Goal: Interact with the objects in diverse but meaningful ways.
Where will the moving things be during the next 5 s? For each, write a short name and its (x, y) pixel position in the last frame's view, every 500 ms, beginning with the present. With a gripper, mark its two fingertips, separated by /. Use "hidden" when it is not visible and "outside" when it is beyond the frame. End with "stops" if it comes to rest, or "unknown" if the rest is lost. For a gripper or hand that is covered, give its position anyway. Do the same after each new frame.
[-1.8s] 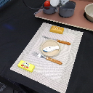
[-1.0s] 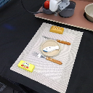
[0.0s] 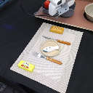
gray two-handled pot: (67, 9) (69, 9) (71, 9) (74, 8) (76, 9) (70, 14) (64, 20) (58, 24) (52, 20) (45, 18) (40, 21)
gripper: (58, 17)/(64, 13) (61, 15)/(63, 14) (62, 15)/(63, 14) (69, 11)/(70, 11) (68, 12)/(69, 12) (61, 16)/(63, 16) (55, 21)/(57, 21) (50, 25)/(51, 25) (43, 20)/(45, 20) (36, 17)/(38, 17) (31, 20)/(32, 20)

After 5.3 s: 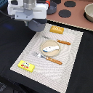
gray two-handled pot: (37, 23) (32, 29) (30, 33) (29, 34) (29, 34) stops
gripper: (28, 24)/(29, 24) (22, 29)/(23, 29) (20, 34)/(22, 34) (21, 35)/(23, 35) (16, 35)/(27, 34) (13, 28)/(27, 27) (18, 24)/(32, 22) (24, 27)/(37, 23) (27, 27)/(37, 20) (31, 28)/(40, 20) (35, 27)/(43, 19)

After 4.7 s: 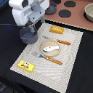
gripper: (33, 28)/(42, 20) (37, 26)/(42, 17) (41, 24)/(45, 15) (46, 26)/(49, 17) (49, 32)/(51, 22) (50, 37)/(52, 27) (51, 43)/(53, 33) (52, 46)/(51, 36) (53, 48)/(50, 38) (53, 50)/(51, 40) (52, 51)/(50, 41)

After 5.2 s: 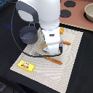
white and blue toy fish: (51, 49) (51, 49) (51, 49) (51, 49) (51, 48) (52, 46) (53, 43) (51, 33) (44, 24) (39, 23) (35, 25)
gripper: (52, 51)/(50, 41) (52, 51)/(50, 41) (52, 51)/(49, 41) (52, 51)/(49, 42) (51, 49)/(50, 43) (51, 48)/(50, 44) (54, 43)/(53, 39) (52, 31)/(51, 28) (46, 23)/(45, 20) (40, 23)/(39, 20) (36, 26)/(35, 23)

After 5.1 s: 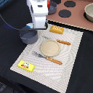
white and blue toy fish: (35, 26) (29, 27) (30, 28) (30, 28) (30, 29) (30, 32) (29, 37) (29, 37) (29, 37) (29, 37) hidden
gripper: (35, 26)/(34, 23) (30, 28)/(29, 25) (28, 28)/(27, 25) (29, 28)/(28, 25) (30, 29)/(29, 26) (29, 29)/(29, 26) (30, 32)/(28, 24) (33, 31)/(31, 23) (39, 30)/(36, 22) (43, 32)/(40, 24) (37, 43)/(36, 33)

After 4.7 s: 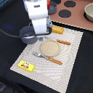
yellow box: (26, 66) (26, 66) (26, 66) (26, 66) (26, 66) (26, 66) (26, 66) (26, 67) (26, 67) (30, 67) (37, 67)
gripper: (41, 36)/(39, 27) (34, 47)/(34, 36) (28, 57)/(32, 44) (27, 65)/(34, 52) (24, 70)/(31, 57) (23, 70)/(30, 58) (23, 70)/(30, 58) (25, 68)/(28, 63) (25, 68)/(28, 63) (28, 68)/(31, 63) (35, 68)/(38, 62)

